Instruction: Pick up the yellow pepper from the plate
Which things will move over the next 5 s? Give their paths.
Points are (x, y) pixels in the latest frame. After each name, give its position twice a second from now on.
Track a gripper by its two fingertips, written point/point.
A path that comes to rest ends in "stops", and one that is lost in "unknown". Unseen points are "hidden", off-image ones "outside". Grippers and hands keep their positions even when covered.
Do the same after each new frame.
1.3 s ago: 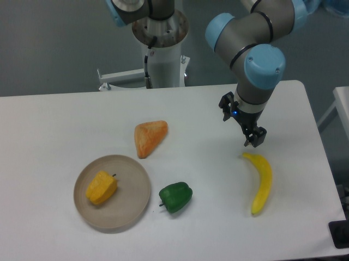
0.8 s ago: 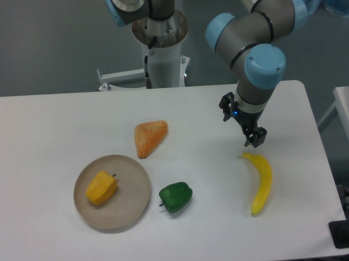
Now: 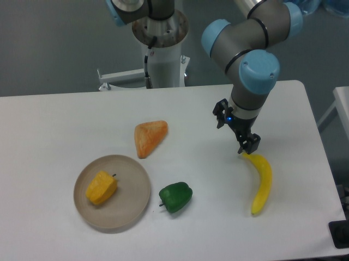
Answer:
yellow pepper: (101, 188) (101, 188) (101, 188) (101, 188) (101, 188) (101, 190) (102, 191) (121, 176) (164, 156) (210, 137) (222, 132)
gripper: (241, 151)/(222, 128) (216, 164)/(195, 142) (167, 175)/(146, 155) (124, 182)/(102, 164) (115, 187)/(93, 170) (115, 194)/(92, 181) (111, 192)/(104, 188) (124, 179)/(116, 175) (167, 154)/(160, 151) (217, 141)/(212, 136) (230, 133)/(226, 128)

